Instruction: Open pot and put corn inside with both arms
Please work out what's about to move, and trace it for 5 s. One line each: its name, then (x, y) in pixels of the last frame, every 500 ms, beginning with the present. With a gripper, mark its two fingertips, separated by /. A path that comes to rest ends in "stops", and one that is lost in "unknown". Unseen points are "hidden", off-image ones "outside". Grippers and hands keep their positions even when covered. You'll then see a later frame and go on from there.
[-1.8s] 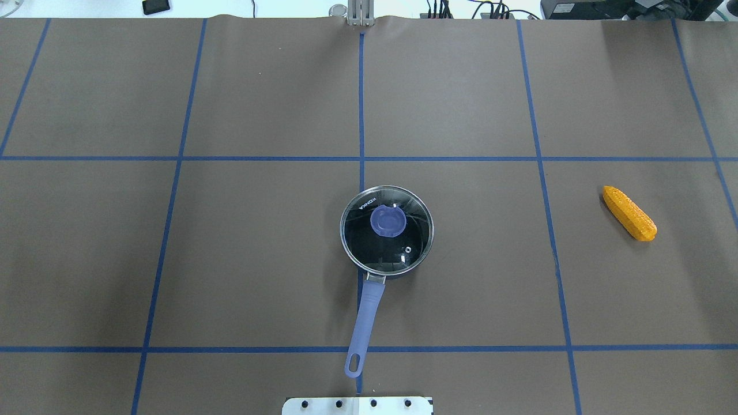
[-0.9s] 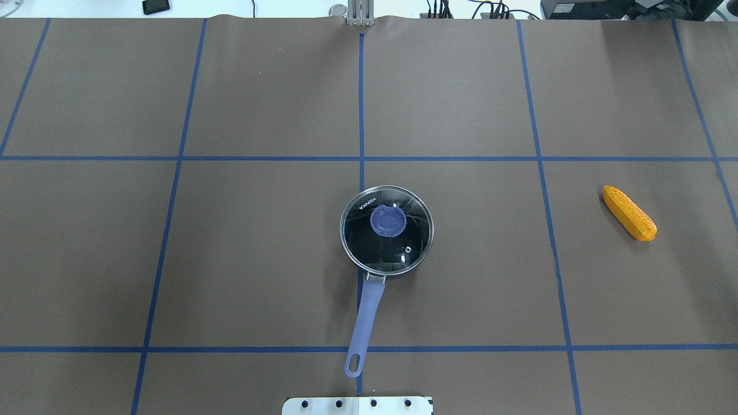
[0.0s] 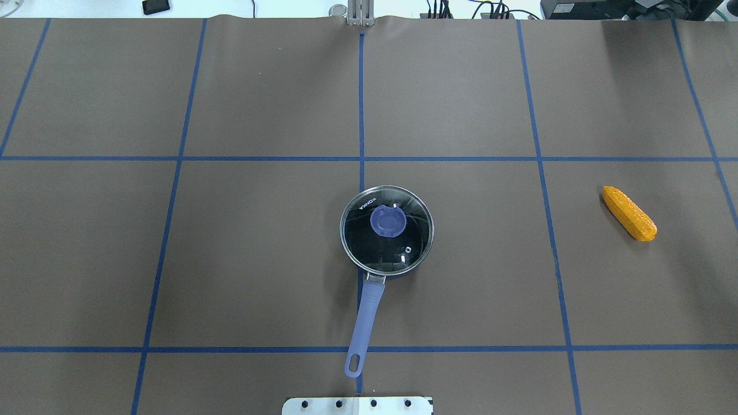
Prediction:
glass lid with blue knob: (387, 229) (387, 229) (387, 229) (387, 229) (387, 229) (387, 229) (387, 229) (383, 230) (380, 230) (311, 230) (157, 245)
robot's left gripper: outside (50, 112)/(88, 128) (197, 138)/(242, 149) (293, 185)/(344, 193) (346, 202)/(398, 206) (358, 210)/(408, 213) (362, 215)/(410, 219) (368, 215)/(408, 219) (373, 214)/(408, 217) (291, 212)/(327, 222) (138, 224)/(169, 243)

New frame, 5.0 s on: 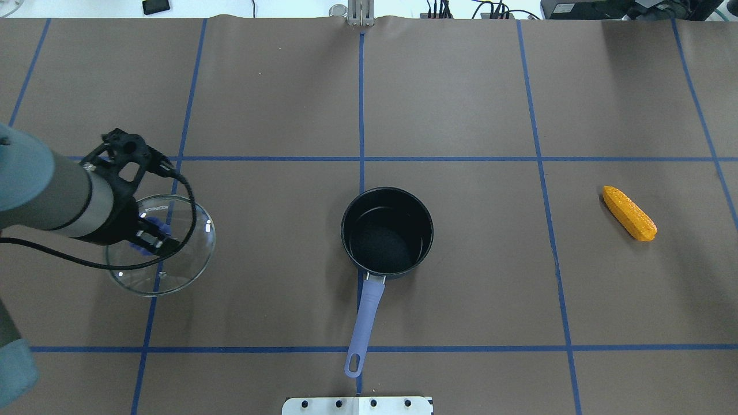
glass lid with blue knob: (159, 244) (71, 268) (60, 280) stops
yellow corn cob: (630, 213) (630, 213) (630, 213) (630, 213) (630, 213) (630, 213) (630, 213) (630, 213) (629, 214) (624, 212) (583, 190)
robot's left gripper: (142, 224)/(173, 242) (49, 247)/(72, 270) (39, 261)/(58, 283) (32, 255)/(58, 284) outside/(8, 240) outside outside stops
robot's right gripper: outside outside outside outside outside outside (709, 123)/outside (635, 170)/(676, 159) (603, 199)/(639, 185) (604, 208)/(621, 200) (562, 181)/(577, 175)

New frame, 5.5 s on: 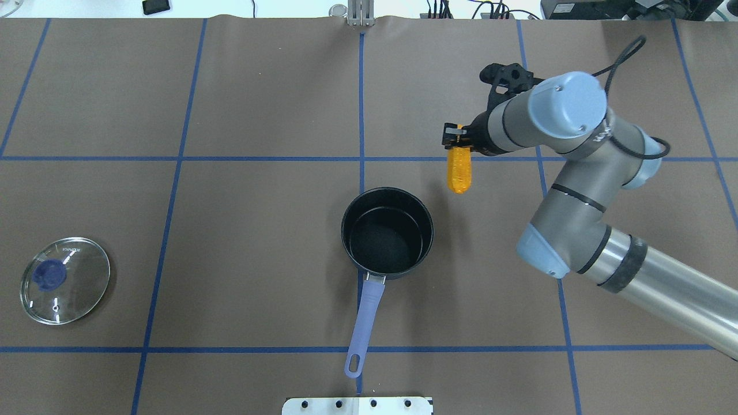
yellow corn cob: (459, 159) (423, 186) (390, 212) (379, 232) (374, 242) stops
robot's right gripper: (446, 145)/(463, 148) (379, 160)/(397, 167) (368, 176)/(405, 190) (401, 134)/(445, 146) (544, 81)/(591, 76) (720, 94)/outside outside outside outside outside outside

